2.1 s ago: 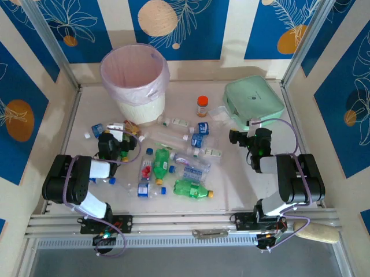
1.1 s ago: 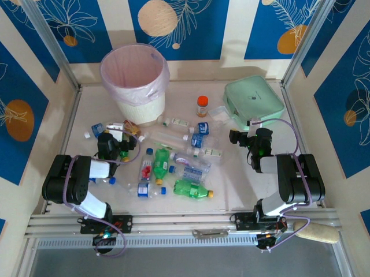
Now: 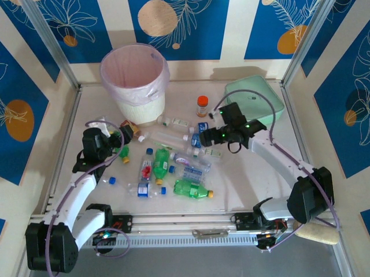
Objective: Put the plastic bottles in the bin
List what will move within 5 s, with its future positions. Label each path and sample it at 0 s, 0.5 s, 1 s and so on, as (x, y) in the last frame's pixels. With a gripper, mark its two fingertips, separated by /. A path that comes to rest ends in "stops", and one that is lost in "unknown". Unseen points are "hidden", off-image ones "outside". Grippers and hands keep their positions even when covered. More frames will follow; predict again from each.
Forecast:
clear bottle with white label: (209, 154) (209, 154) (208, 153) (206, 153) (204, 153) (198, 145) (189, 132) (183, 128) (179, 132) (178, 133) (168, 122)
green bottle with yellow cap: (191, 189) (191, 189) (191, 189) (189, 198) (184, 213) (181, 220) stops
robot's left gripper: (113, 132)/(129, 127) (140, 142)/(156, 138) (147, 139)/(162, 136) (148, 137)/(163, 134) (149, 137)/(164, 134) (150, 137)/(165, 134) (155, 131)/(168, 126) (166, 123)/(177, 119) (173, 121)/(179, 120) (172, 121)/(177, 120) (157, 109)/(164, 108)
robot's right gripper: (204, 139)/(221, 133) (206, 158)/(219, 148) (210, 158)/(222, 148) (204, 161)/(216, 150) (204, 161)/(211, 153) (202, 156)/(209, 149) (191, 143)/(199, 136) (178, 140)/(186, 134) (177, 142)/(184, 136) (174, 142)/(185, 134) (183, 138)/(196, 130)

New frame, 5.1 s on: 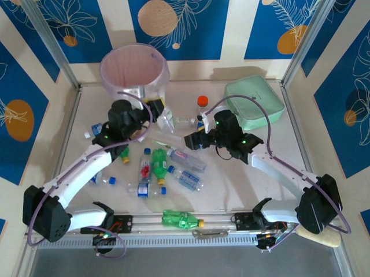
green bottle with yellow cap: (181, 220) (181, 220) (181, 220) (181, 220) (181, 220) (181, 220) (181, 220) (183, 220) (186, 215) (187, 188) (190, 158)
robot's left gripper: (155, 100)/(161, 100) (126, 38)/(134, 38) (127, 47)/(135, 47) (121, 56)/(142, 58) (114, 64)/(136, 65) (115, 95)/(135, 94) (120, 110)/(138, 107) (118, 112)/(136, 108) (117, 112)/(135, 108) (117, 112)/(135, 109) (133, 118)/(148, 118)
robot's right gripper: (186, 138)/(199, 130) (190, 139)/(204, 133) (192, 141)/(206, 134) (193, 146)/(207, 138) (179, 160)/(190, 150) (165, 199)/(173, 183) (167, 219)/(173, 201) (172, 219)/(178, 201) (174, 212)/(178, 201) (172, 195)/(178, 186) (178, 143)/(187, 140)

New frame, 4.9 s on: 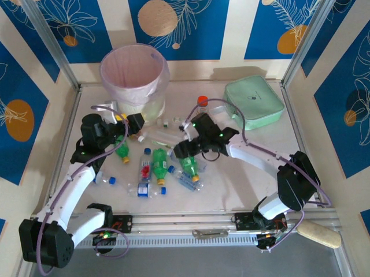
green bottle with yellow cap: (188, 163) (197, 135) (199, 132) (198, 134) (191, 132) (166, 111) (131, 69) (123, 55) hidden hidden hidden
robot's left gripper: (126, 115)/(142, 114) (170, 134)/(182, 137) (192, 136)/(202, 140) (197, 136)/(204, 138) (194, 138)/(199, 139) (169, 115)/(177, 117) (128, 75)/(140, 76) (117, 58)/(128, 58) (126, 71)/(138, 71) (118, 64)/(138, 64) (87, 77)/(109, 73)
robot's right gripper: (176, 153)/(185, 149) (192, 121)/(201, 123) (195, 117)/(205, 120) (194, 120)/(203, 123) (194, 118)/(206, 123) (213, 112)/(225, 117) (212, 119)/(224, 125) (211, 124)/(223, 130) (212, 125)/(224, 131) (211, 126)/(223, 132) (205, 126)/(222, 132)

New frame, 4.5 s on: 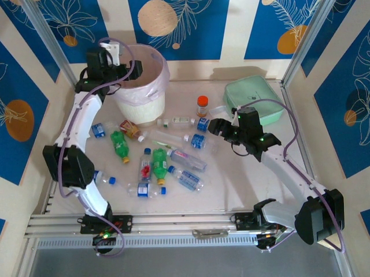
blue-label bottle with white cap: (102, 130) (102, 130) (102, 130) (102, 130) (103, 130) (107, 131) (106, 128) (105, 126) (103, 124) (100, 114) (97, 91)
robot's left gripper: (118, 65)/(138, 64) (87, 76)/(110, 73) (76, 104)/(93, 94) (89, 115)/(103, 106) (94, 126)/(108, 117) (97, 129)/(113, 122) (100, 133)/(116, 128) (100, 133)/(114, 130) (101, 132)/(112, 129) (90, 119)/(101, 115) (84, 104)/(95, 100)
robot's right gripper: (211, 126)/(223, 132) (205, 126)/(222, 132) (203, 128)/(219, 133) (201, 129)/(218, 134) (201, 130)/(218, 134) (201, 133)/(219, 137) (201, 134)/(218, 138) (197, 132)/(215, 136) stops

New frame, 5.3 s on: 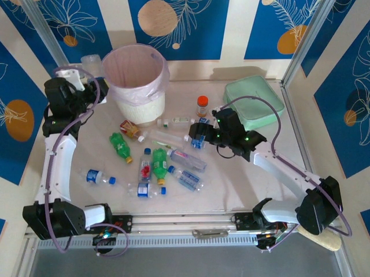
blue-label bottle with white cap: (95, 77) (125, 61) (133, 63) hidden hidden hidden hidden hidden hidden hidden hidden
clear bottle with blue cap: (187, 179) (187, 179) (187, 179) (187, 179) (187, 179) (187, 179) (187, 179) (186, 180) (185, 177) (185, 155) (199, 129)
robot's left gripper: (93, 84)/(104, 82) (123, 59)/(134, 58) (131, 74)/(142, 74) (125, 72)/(144, 72) (118, 80)/(137, 80) (129, 128)/(142, 123) (134, 136)/(144, 127) (133, 137)/(144, 128) (133, 137)/(144, 128) (140, 135)/(153, 130) (164, 135)/(178, 137)
robot's right gripper: (193, 131)/(211, 135) (190, 134)/(208, 137) (189, 133)/(207, 135) (186, 132)/(204, 134) (185, 135)/(203, 135) (173, 170)/(188, 161) (177, 180)/(189, 167) (179, 184)/(188, 171) (179, 182)/(186, 172) (179, 147)/(188, 143) (196, 119)/(204, 121)

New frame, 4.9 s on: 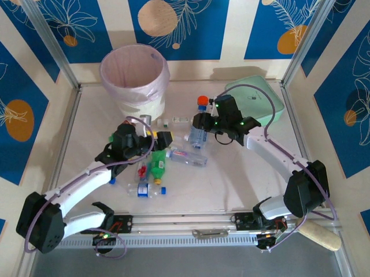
clear bottle with blue cap: (199, 129) (199, 132) (199, 132) (198, 130) (191, 133) (172, 99) (150, 77) (132, 61) hidden hidden hidden
robot's left gripper: (157, 133)/(172, 134) (184, 140)/(198, 145) (190, 140)/(202, 145) (194, 139)/(202, 142) (187, 142)/(195, 144) (168, 111)/(178, 113) (137, 67)/(148, 69) (127, 74)/(138, 75) (121, 75)/(142, 77) (121, 78)/(141, 79) (125, 108)/(142, 107)
robot's right gripper: (195, 122)/(204, 124) (198, 123)/(206, 127) (197, 124)/(204, 128) (196, 122)/(203, 127) (202, 116)/(216, 124) (210, 121)/(223, 130) (208, 122)/(222, 130) (208, 122)/(222, 131) (207, 123)/(221, 131) (193, 129)/(209, 133) (170, 150)/(185, 143)

